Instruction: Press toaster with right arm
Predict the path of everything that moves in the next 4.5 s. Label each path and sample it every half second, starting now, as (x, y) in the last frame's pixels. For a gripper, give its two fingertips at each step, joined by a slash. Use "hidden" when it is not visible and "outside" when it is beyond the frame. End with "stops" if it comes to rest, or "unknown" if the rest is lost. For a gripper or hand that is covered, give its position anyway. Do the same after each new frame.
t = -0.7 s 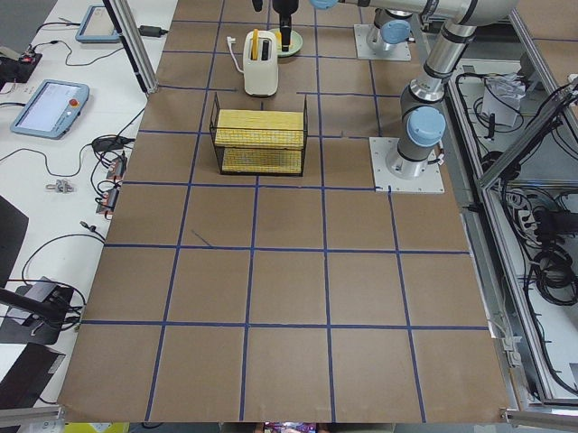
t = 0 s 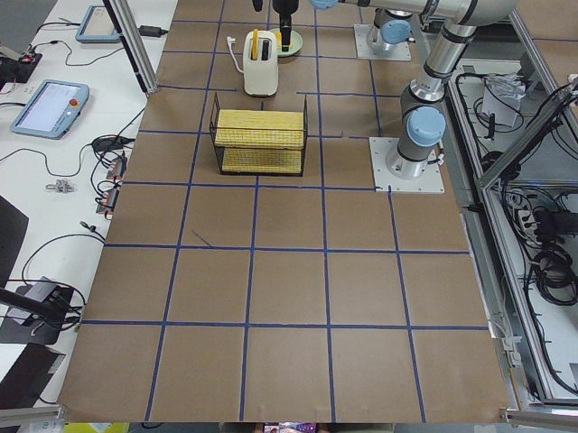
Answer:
left gripper: (256, 11)/(259, 11) (256, 11)/(259, 11) (256, 11)/(259, 11) (257, 15)/(260, 15) (258, 22)/(261, 22) (259, 29)/(262, 29) (259, 33)/(262, 33) (259, 38)/(262, 38) (258, 33)/(261, 33) (257, 26)/(260, 26)

